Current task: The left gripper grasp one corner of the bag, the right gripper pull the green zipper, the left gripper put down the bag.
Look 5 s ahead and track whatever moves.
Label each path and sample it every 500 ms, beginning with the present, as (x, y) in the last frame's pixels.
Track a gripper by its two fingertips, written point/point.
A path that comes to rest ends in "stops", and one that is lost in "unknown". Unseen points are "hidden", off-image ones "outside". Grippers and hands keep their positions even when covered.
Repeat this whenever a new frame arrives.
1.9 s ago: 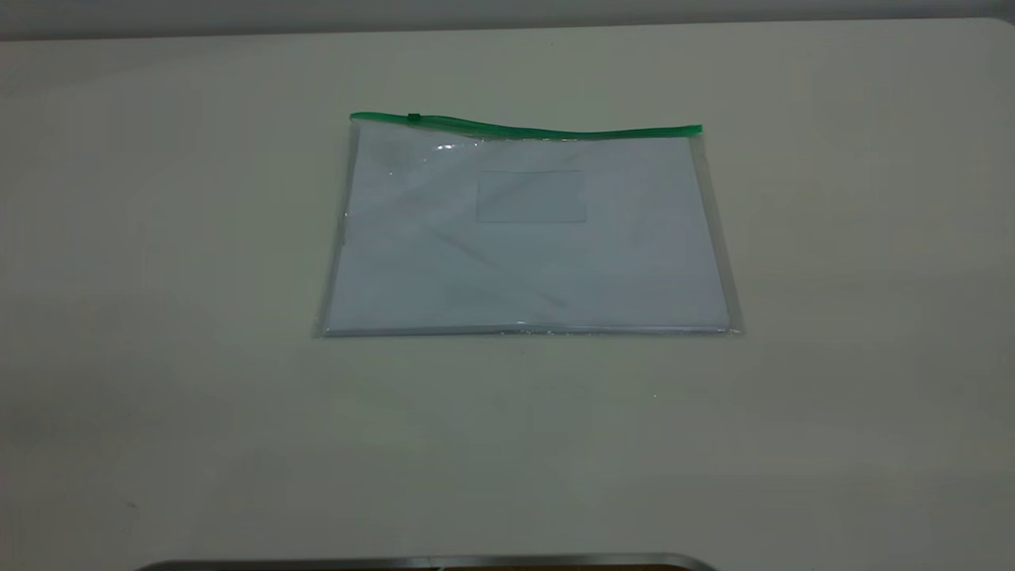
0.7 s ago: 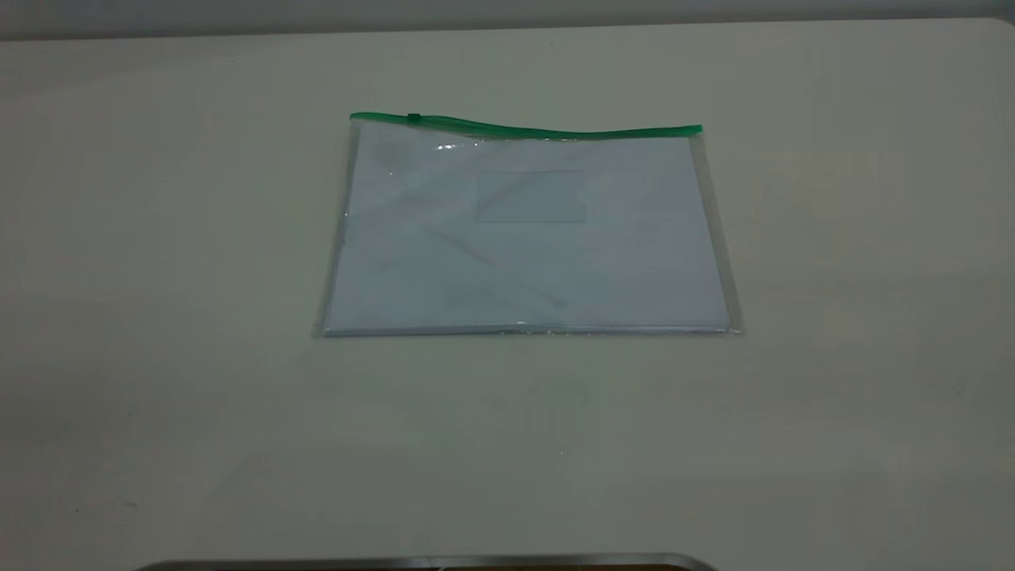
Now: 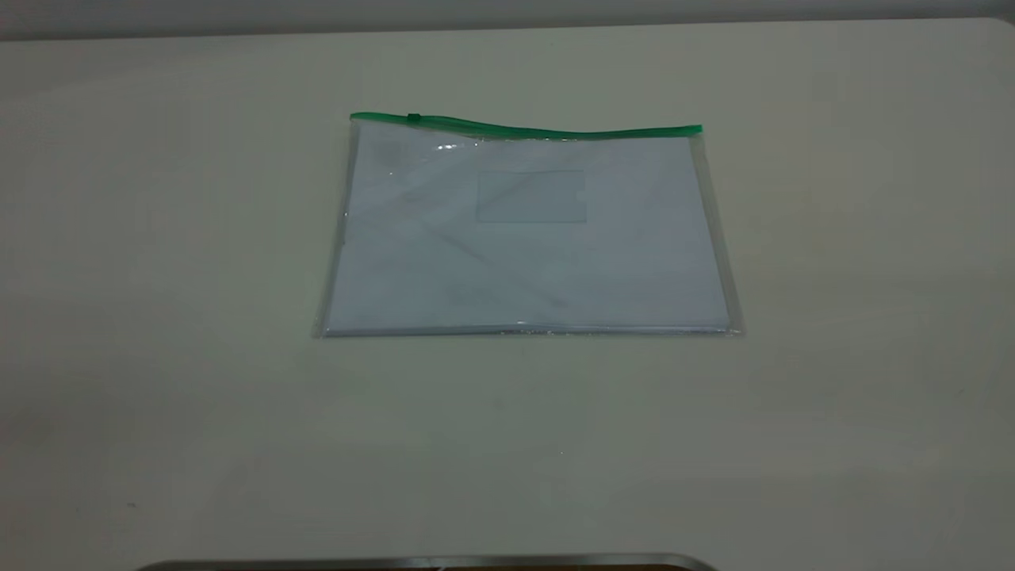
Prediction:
robot's left gripper: outside outside outside outside/(36, 10) (148, 7)/outside (224, 101)/(276, 84) (283, 150)/(326, 138) (321, 156)/(359, 144) (350, 156)/(385, 142) (365, 150)/(398, 137) (383, 149)/(401, 143)

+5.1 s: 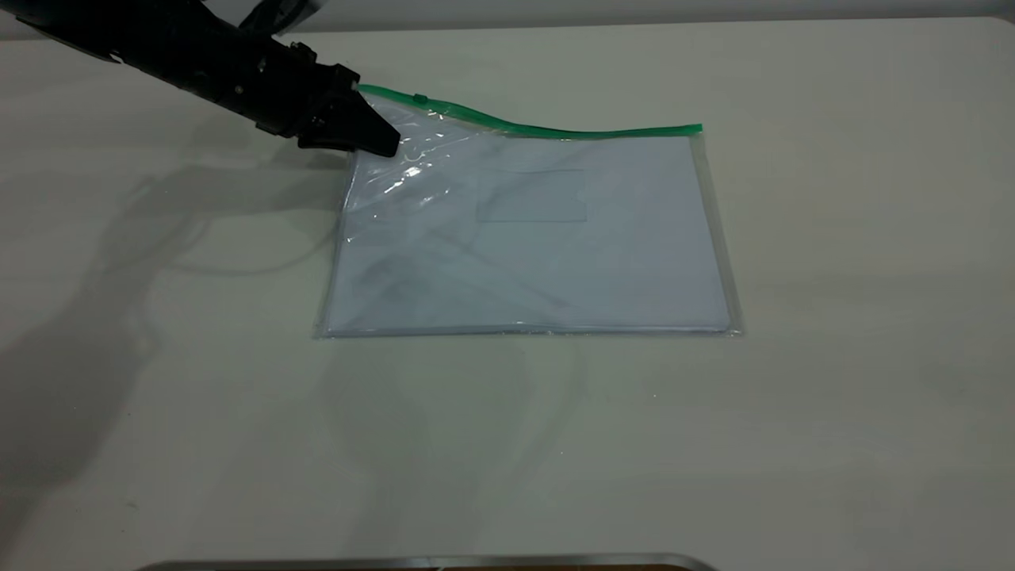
clear document bag with green zipper: (527, 225) (523, 200) (515, 207) (552, 290) (592, 286) (612, 282) (621, 282) (628, 284) (631, 285) (626, 285) (622, 282)
green zipper slider: (420, 98) (445, 37) (467, 30) (538, 103) (599, 88) (621, 83) (624, 78) (626, 72) (628, 73) (631, 86) (639, 95)
robot's left gripper: (389, 147)/(395, 145) (408, 83)/(409, 84) (415, 71)/(414, 74) (484, 126)/(482, 130) (545, 112)/(543, 117) (569, 96)/(568, 100) (575, 98)/(573, 102) (580, 97)/(579, 101) stops
robot's right gripper: outside outside outside (864, 42)/(920, 18) (675, 70)/(716, 40) (626, 98)/(664, 68) (605, 84)/(644, 56) (606, 76)/(637, 54) (618, 68)/(621, 66) (626, 97)/(629, 95) (641, 108)/(644, 106)

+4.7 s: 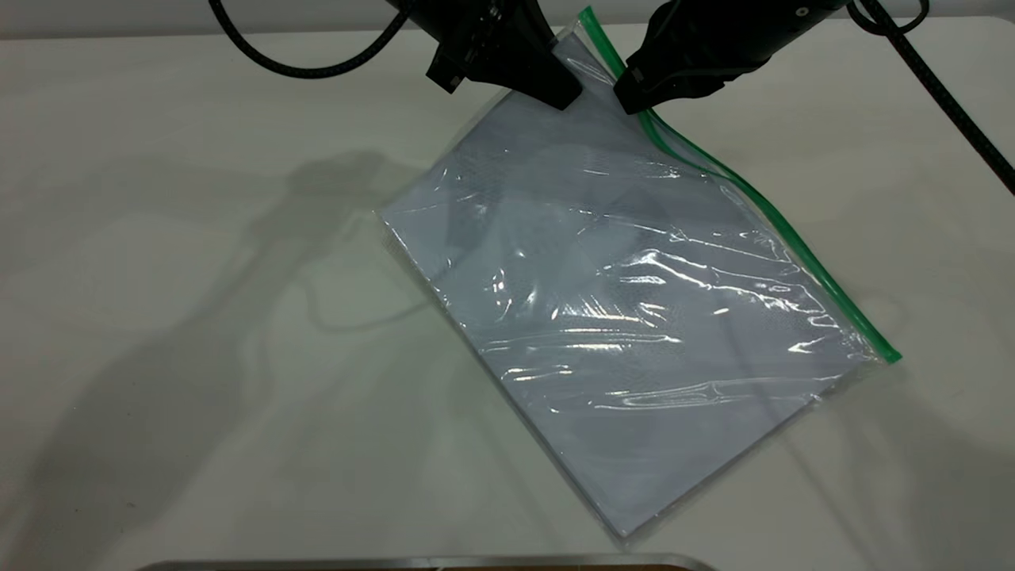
clear document bag with green zipper: (625, 285) (621, 280) (602, 268) (586, 263) (584, 276) (586, 281) (587, 283) (572, 300) (568, 316) stops
green zipper slider: (633, 90) (642, 97) (657, 119) (680, 150) (718, 187) (792, 234) (861, 276) (825, 303) (810, 312) stops
robot's left gripper: (578, 91)/(577, 95) (575, 89)/(574, 93) (537, 69)/(536, 73) (510, 78)/(509, 82) (502, 87)/(502, 90) (491, 92)/(490, 95) (488, 95)/(487, 98) (488, 95)/(486, 101) (457, 65)/(456, 104) outside outside
robot's right gripper: (631, 105)/(634, 103) (644, 109)/(647, 107) (654, 123)/(657, 121) (673, 155)/(676, 152) (722, 203)/(725, 201) (795, 252)/(797, 250) (869, 289)/(872, 286) (864, 286)/(872, 281) (799, 256)/(853, 220) outside outside

